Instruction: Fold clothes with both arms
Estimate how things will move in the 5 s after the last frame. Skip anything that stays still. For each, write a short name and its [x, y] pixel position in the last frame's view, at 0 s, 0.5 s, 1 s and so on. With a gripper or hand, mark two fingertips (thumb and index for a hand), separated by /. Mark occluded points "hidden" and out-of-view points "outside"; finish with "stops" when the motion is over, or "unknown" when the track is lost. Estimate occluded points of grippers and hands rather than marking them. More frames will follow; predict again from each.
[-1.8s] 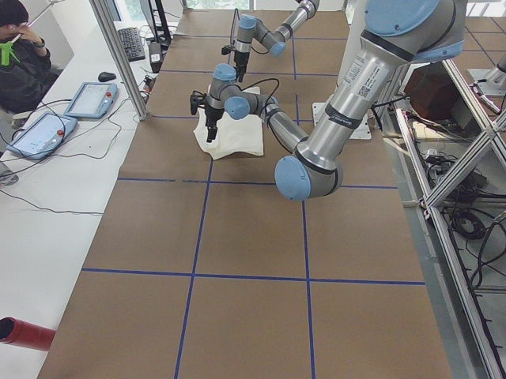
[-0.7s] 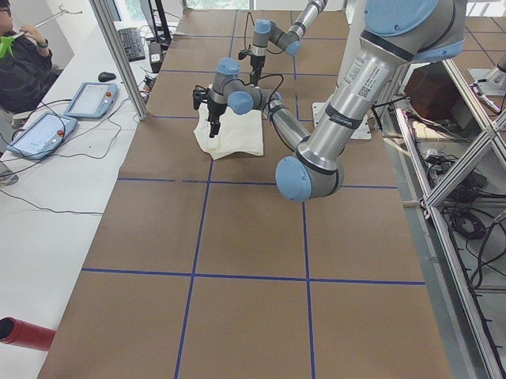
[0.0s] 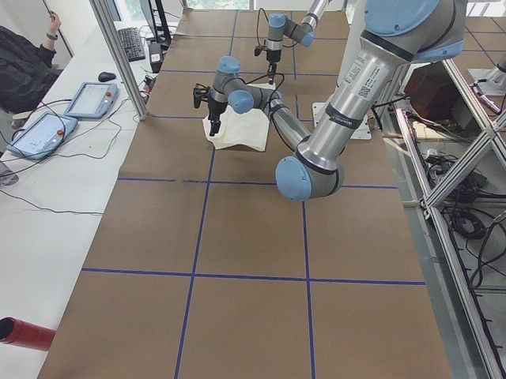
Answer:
cream shirt: [240, 118] [258, 109] [265, 106] stops
robot's left gripper: [212, 136]/[210, 121] [215, 136]/[213, 121] [243, 134]/[239, 119] [269, 133]/[263, 121] [268, 140]/[263, 130] [268, 142]/[263, 133] [270, 143]/[266, 134] [269, 140]/[267, 137] [267, 138]/[267, 138] [270, 145]/[265, 137] [272, 147]/[265, 134]
robot's right gripper: [273, 85]/[273, 85] [303, 81]/[303, 81] [298, 78]/[300, 76] [277, 69]/[281, 67] [274, 70]/[278, 68] stops

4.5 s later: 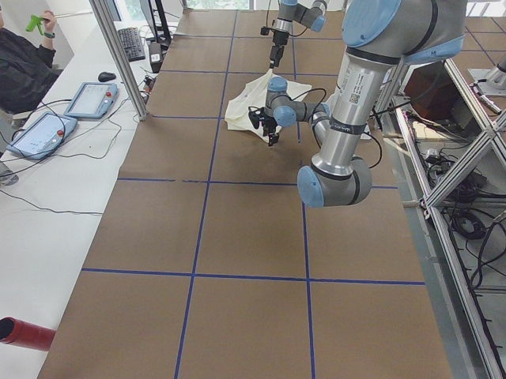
cream shirt: [265, 106] [265, 106] [265, 106] [265, 106] [262, 108] [255, 112] [248, 115] [241, 119] [235, 120] stops
green-handled reacher stick: [52, 18] [55, 22] [55, 22] [52, 19] [50, 16] [48, 13] [47, 10] [47, 12] [49, 17] [47, 15] [47, 23]
robot's left gripper: [270, 145]/[265, 137] [272, 147]/[265, 134] [271, 147]/[265, 137] [269, 143]/[267, 141] [266, 141]/[265, 140] [240, 144]/[239, 143] [208, 143]/[208, 142] [193, 133]/[193, 132] [186, 135]/[186, 133] [189, 132]/[189, 120] [206, 128]/[207, 114]
robot's right gripper: [272, 70]/[277, 68] [272, 70]/[277, 68] [272, 69]/[276, 68] [271, 69]/[276, 67] [271, 69]/[276, 67] [271, 69]/[276, 67] [270, 68]/[275, 67] [269, 69]/[274, 67] [269, 70]/[274, 68] [267, 75]/[271, 71] [265, 89]/[269, 81]

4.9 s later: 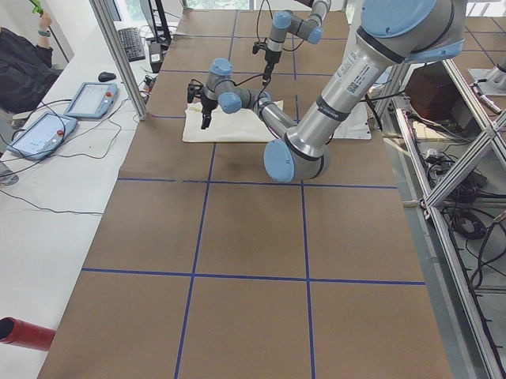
green-handled reacher stick: [47, 24] [47, 20] [47, 17] [47, 14] [46, 13] [47, 14] [48, 17] [49, 20] [48, 22] stops
human hand: [42, 19]/[43, 13] [40, 18]/[39, 12] [39, 16]/[36, 12] [37, 16]/[34, 12] [36, 16]/[32, 11] [36, 16]/[32, 11] [36, 17]/[33, 11] [37, 17]/[34, 12] [38, 18]/[35, 12] [38, 18]/[38, 13] [39, 19]/[40, 13]
robot's left gripper: [203, 129]/[204, 114] [221, 125]/[223, 109] [226, 124]/[228, 109] [227, 124]/[229, 109] [228, 124]/[229, 108] [230, 124]/[231, 108] [234, 124]/[234, 109] [239, 124]/[239, 108] [239, 125]/[239, 110] [256, 133]/[252, 118] [281, 139]/[271, 126]
robot's right gripper: [265, 86]/[269, 79] [273, 103]/[271, 92] [279, 107]/[275, 95] [281, 108]/[276, 96] [280, 108]/[275, 96] [275, 105]/[271, 93] [273, 102]/[269, 89] [271, 93]/[267, 81] [262, 93]/[259, 81] stops

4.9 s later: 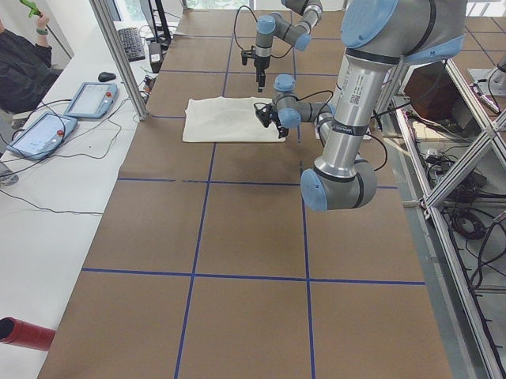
green-handled reacher stick: [44, 24] [46, 24] [48, 24] [51, 24] [48, 25] [48, 19] [50, 14] [52, 15] [52, 15] [52, 15] [53, 20]
robot's left gripper: [279, 137]/[269, 124] [285, 143]/[275, 132] [284, 143]/[277, 135] [285, 140]/[280, 135] [283, 137]/[283, 137] [285, 133]/[285, 132] stops
robot's right gripper: [261, 93]/[259, 83] [261, 93]/[259, 84] [261, 93]/[259, 84] [260, 93]/[259, 83] [261, 93]/[259, 83] [268, 101]/[270, 92] [271, 107]/[276, 99] [271, 108]/[276, 99] [272, 108]/[275, 102] [272, 106]/[273, 105] [272, 105]/[272, 105]

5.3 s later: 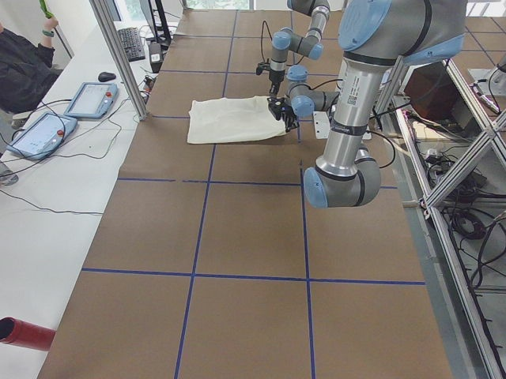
cream shirt: [236, 120] [252, 120] [246, 122] [238, 123] [231, 125] [230, 126] stops
green-handled reacher stick: [54, 24] [47, 13] [47, 12] [48, 13] [49, 13] [48, 13] [47, 13] [45, 12] [46, 15] [51, 21] [46, 15]
human hand: [47, 24]/[50, 18] [39, 19]/[36, 14] [39, 18]/[35, 13] [39, 18]/[35, 13] [39, 17]/[35, 13] [38, 17]/[34, 13] [38, 17]/[34, 13] [38, 17]/[34, 12] [41, 19]/[39, 14] [44, 22]/[45, 17] [41, 20]/[39, 15]
robot's left gripper: [288, 131]/[287, 131] [305, 124]/[305, 123] [302, 114]/[302, 114] [271, 115]/[271, 115] [245, 124]/[245, 123] [228, 126]/[228, 125] [223, 130]/[223, 129] [213, 140]/[209, 128] [208, 143]/[205, 127] [230, 130]/[227, 113] [237, 130]/[235, 113]
robot's right gripper: [274, 103]/[274, 102] [282, 95]/[282, 95] [277, 93]/[277, 92] [252, 93]/[252, 93] [230, 94]/[230, 94] [220, 99]/[220, 98] [215, 100]/[216, 99] [207, 94]/[216, 88] [217, 102]/[225, 95] [214, 96]/[221, 88] [209, 83]/[216, 76]

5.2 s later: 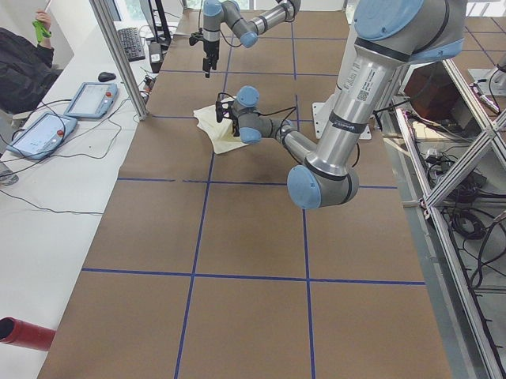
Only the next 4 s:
green-handled reacher stick: [43, 13] [44, 13] [45, 14] [52, 24] [55, 23] [58, 22] stops
human hand: [40, 19]/[36, 14] [41, 19]/[37, 13] [42, 18]/[39, 13] [46, 21]/[48, 17] [45, 21]/[46, 16] [45, 21]/[44, 16] [45, 21]/[43, 16] [48, 23]/[46, 18] [53, 22]/[51, 17]
robot's left gripper: [234, 133]/[233, 115] [235, 132]/[234, 114] [245, 130]/[244, 113] [253, 127]/[252, 110] [263, 127]/[262, 110] [273, 127]/[272, 109] [281, 133]/[280, 115] [254, 144]/[256, 125] [216, 167]/[223, 147]
robot's right gripper: [209, 79]/[215, 72] [208, 73]/[214, 66] [208, 71]/[213, 63] [207, 69]/[212, 61] [207, 67]/[212, 60] [206, 67]/[212, 59] [209, 64]/[213, 56] [220, 53]/[224, 46] [238, 35]/[238, 26]

